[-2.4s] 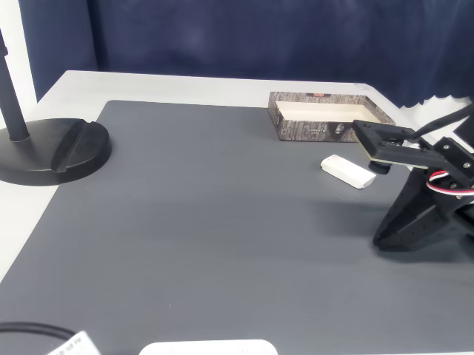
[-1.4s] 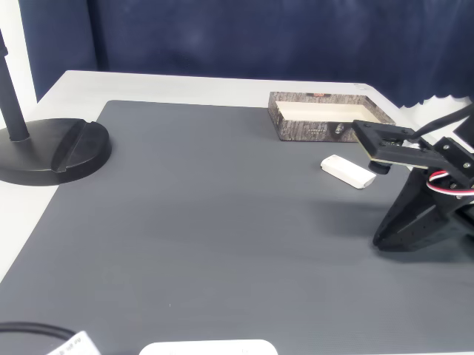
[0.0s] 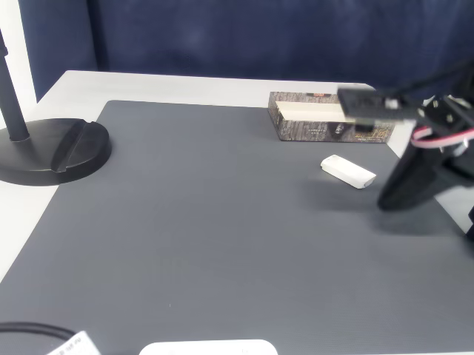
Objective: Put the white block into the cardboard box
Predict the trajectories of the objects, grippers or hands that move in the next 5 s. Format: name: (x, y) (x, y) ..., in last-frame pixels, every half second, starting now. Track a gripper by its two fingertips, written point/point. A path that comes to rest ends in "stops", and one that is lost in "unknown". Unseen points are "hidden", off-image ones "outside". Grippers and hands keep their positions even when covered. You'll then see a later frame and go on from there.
black gripper: (384, 209)/(378, 203) (376, 188)/(372, 183) (368, 168)/(366, 163) (360, 148)/(359, 143) (357, 145)/(358, 141) (352, 143)/(358, 140) (342, 148)/(361, 142) (335, 154)/(363, 145) (336, 160)/(361, 150) (337, 166)/(359, 154) (338, 171)/(358, 158)

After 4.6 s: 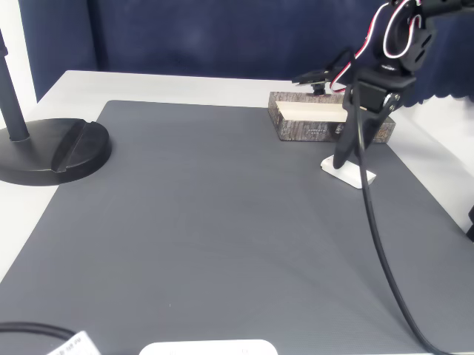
white block: (348, 172) (348, 172) (348, 172) (348, 172) (348, 172) (348, 172) (348, 172) (348, 171) (349, 170) (351, 142) (354, 114)
black gripper: (337, 167)/(358, 155) (338, 172)/(358, 159) (340, 176)/(358, 162) (338, 178)/(358, 164) (337, 179)/(357, 164) (338, 180)/(357, 165) (338, 181)/(358, 166) (340, 180)/(357, 166) (341, 177)/(355, 166) (344, 148)/(357, 137) (346, 119)/(359, 109)

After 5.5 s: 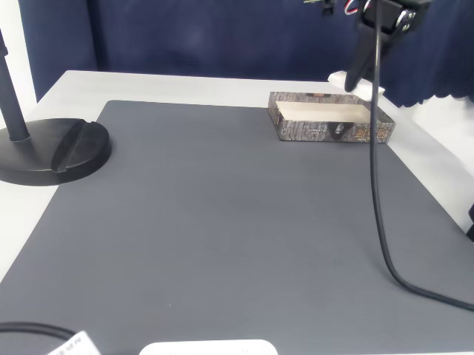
white block: (356, 86) (344, 91) (341, 93) (338, 95) (338, 95) (333, 104) (327, 112) (322, 117) (319, 118) stops
black gripper: (348, 90)/(361, 81) (335, 95)/(347, 86) (337, 98)/(342, 87) (339, 101)/(337, 89) (341, 102)/(335, 89) (335, 110)/(329, 98) (329, 118)/(323, 106) (325, 122)/(318, 109) (323, 121)/(314, 103) (326, 108)/(316, 89) (336, 80)/(328, 64)

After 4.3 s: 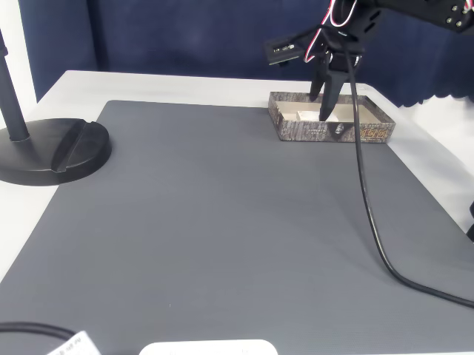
black gripper: (322, 120)/(312, 100) (332, 91)/(323, 74) (344, 75)/(336, 62) (362, 112)/(356, 105) (374, 152)/(368, 147) (382, 195)/(376, 190) (391, 238)/(384, 232) (376, 236)/(370, 230) (373, 239)/(367, 233) (377, 245)/(371, 239) (378, 246)/(372, 240)

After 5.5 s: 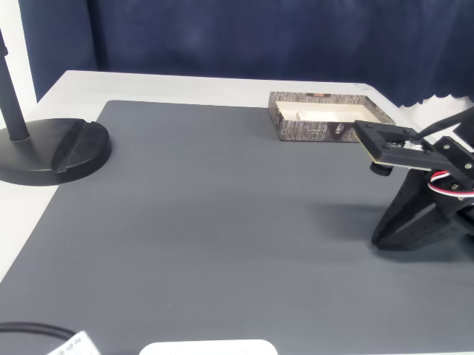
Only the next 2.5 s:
black gripper: (378, 247)/(373, 241) (381, 250)/(375, 244) (383, 254)/(377, 248) stops

